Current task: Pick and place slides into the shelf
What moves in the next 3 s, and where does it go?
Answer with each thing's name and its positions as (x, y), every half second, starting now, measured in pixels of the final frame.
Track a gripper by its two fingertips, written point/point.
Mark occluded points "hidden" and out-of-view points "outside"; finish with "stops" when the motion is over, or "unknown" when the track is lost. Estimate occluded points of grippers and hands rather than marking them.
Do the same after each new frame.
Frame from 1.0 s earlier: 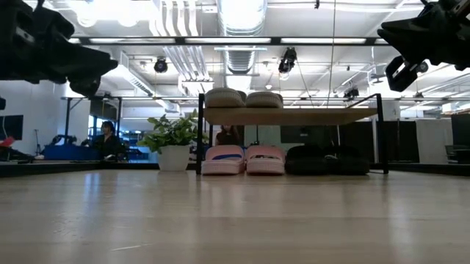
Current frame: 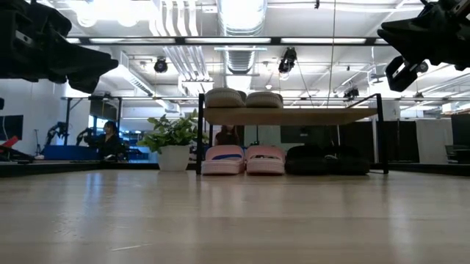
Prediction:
robot's left gripper: (114, 67)/(108, 63) (115, 72)/(109, 68) (115, 75)/(109, 71) stops
robot's right gripper: (381, 29)/(379, 32) (384, 29)/(382, 32) (373, 54)/(371, 55) (377, 56)/(375, 57) stops

